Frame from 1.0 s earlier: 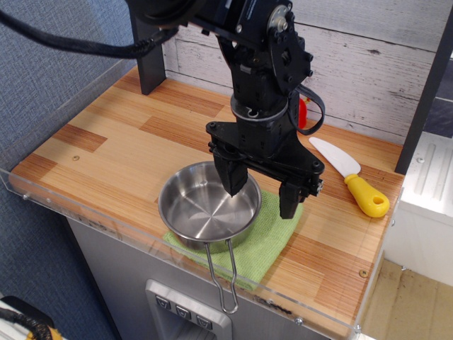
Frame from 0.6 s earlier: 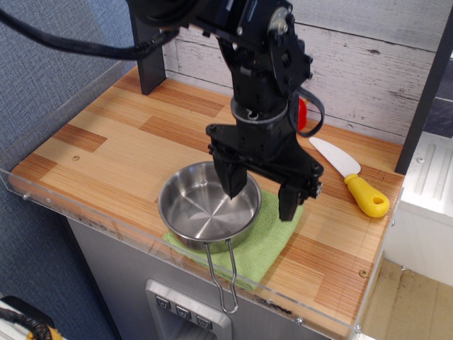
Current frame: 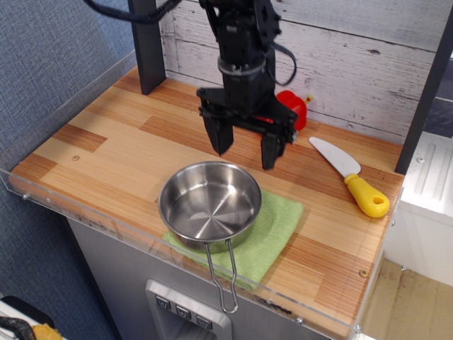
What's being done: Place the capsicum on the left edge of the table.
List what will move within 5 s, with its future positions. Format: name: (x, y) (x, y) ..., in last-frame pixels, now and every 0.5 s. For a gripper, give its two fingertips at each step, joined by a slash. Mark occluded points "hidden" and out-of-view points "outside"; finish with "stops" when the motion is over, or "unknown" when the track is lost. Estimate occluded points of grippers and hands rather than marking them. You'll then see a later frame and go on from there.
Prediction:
red capsicum: (280, 118) (280, 118) (280, 118) (280, 118) (279, 119) (241, 138) (163, 142) (105, 144) (93, 142) (96, 130) (96, 130)
steel pan with wire handle: (210, 210) (210, 210) (210, 210) (210, 210) (210, 210) (209, 210) (201, 209) stops
black robot gripper: (221, 154)/(268, 169) (237, 132)/(280, 145) (248, 116)/(287, 130) (253, 122)/(291, 137) (256, 128)/(290, 142) (217, 151)/(257, 163) (139, 160)/(182, 166) (81, 165)/(123, 167) (71, 162)/(110, 166) (62, 162)/(106, 165) (71, 140)/(122, 143)

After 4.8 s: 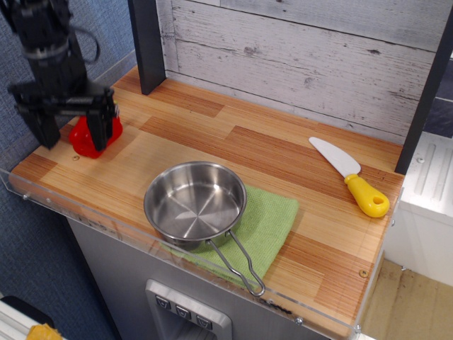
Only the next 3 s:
black robot gripper: (50, 148)/(100, 150) (104, 127)/(156, 133) (165, 119)/(216, 130) (178, 123)/(229, 136) stops

